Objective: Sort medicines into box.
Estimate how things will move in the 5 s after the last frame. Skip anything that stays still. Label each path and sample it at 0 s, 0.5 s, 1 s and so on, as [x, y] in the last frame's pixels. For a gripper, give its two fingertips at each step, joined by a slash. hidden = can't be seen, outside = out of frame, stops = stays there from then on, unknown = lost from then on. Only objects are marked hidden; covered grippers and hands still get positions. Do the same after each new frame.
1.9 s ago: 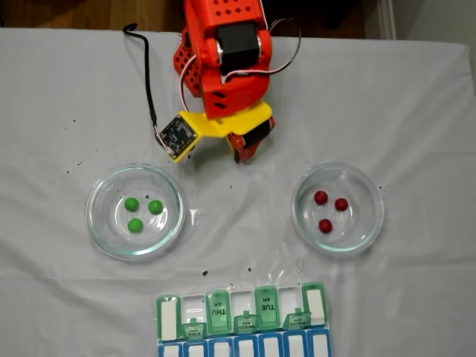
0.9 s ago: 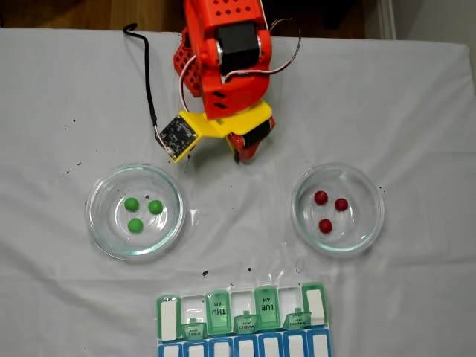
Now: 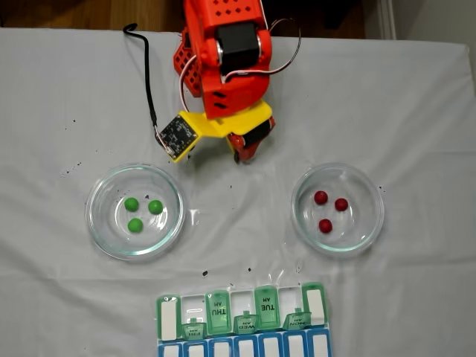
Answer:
gripper: [232, 154]/[232, 154] [240, 152]/[240, 153] [262, 159]/[262, 159] [307, 164]/[307, 164] [330, 173]/[330, 173] [331, 180]/[333, 181] [334, 178]/[351, 193] [331, 182]/[356, 206] [326, 186]/[349, 209] [323, 186]/[344, 209] [322, 186]/[339, 208]

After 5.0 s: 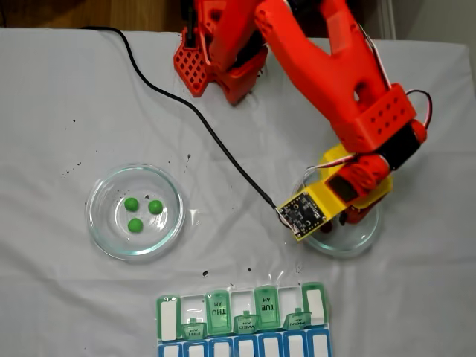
red pill: hidden hidden hidden hidden hidden [317, 189] [318, 188] [327, 190] hidden hidden hidden
gripper: [322, 186]/[339, 208] [329, 183]/[347, 206] [327, 182]/[345, 205] [324, 175]/[340, 198] [323, 174]/[326, 178] [322, 171]/[323, 171] [320, 174]/[332, 190] [332, 184]/[349, 203] [330, 198]/[351, 211] [327, 213]/[356, 224] [319, 219]/[350, 229]

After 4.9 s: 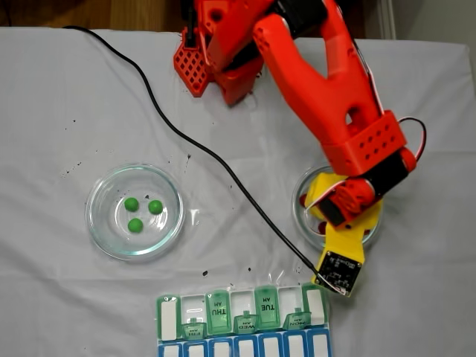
gripper: [321, 217]/[352, 227] [319, 225]/[350, 233] [325, 229]/[354, 235] [318, 229]/[347, 232] [316, 231]/[344, 231] [314, 228]/[337, 228] [308, 227]/[331, 227] [303, 232]/[326, 232] [298, 234]/[319, 234] [300, 242]/[321, 242] [298, 244]/[320, 244]

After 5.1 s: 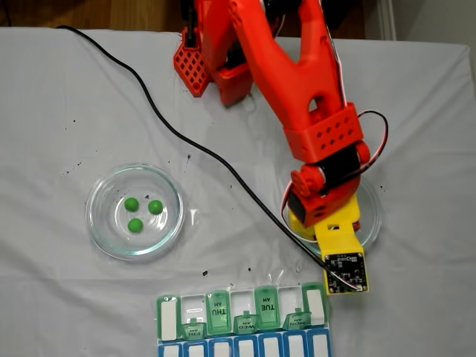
gripper: [298, 246]/[321, 245] [299, 247]/[309, 246] [301, 224]/[308, 224] [313, 217]/[320, 220] [321, 249]/[328, 254] [287, 279]/[292, 287] [286, 292]/[290, 300] [284, 293]/[289, 300] [286, 298]/[297, 318] [293, 282]/[297, 287] [327, 214]/[327, 214]

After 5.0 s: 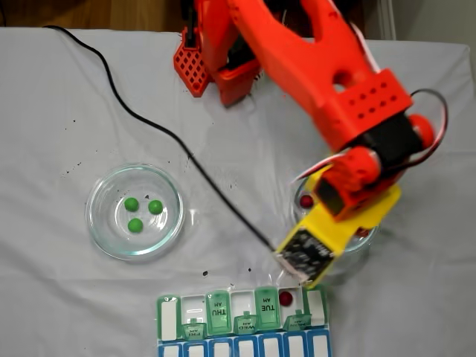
gripper: [327, 214]/[327, 214] [315, 196]/[316, 196] [304, 197]/[316, 204] [302, 200]/[315, 208] [303, 199]/[316, 207] [303, 196]/[315, 202] [303, 195]/[310, 199] [329, 236]/[337, 244] [254, 274]/[258, 283] [235, 282]/[239, 291] [237, 293]/[241, 302]

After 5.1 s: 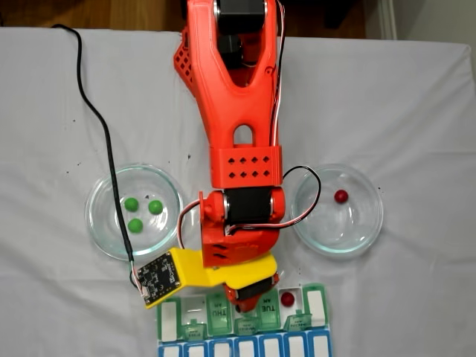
gripper: [237, 294]/[241, 303] [236, 297]/[239, 306] [236, 297]/[246, 320] [288, 233]/[289, 233] [327, 186]/[334, 190] [326, 189]/[340, 200] [323, 183]/[334, 197] [324, 181]/[334, 197] [326, 180]/[342, 204] [316, 178]/[326, 199] [309, 178]/[318, 199]

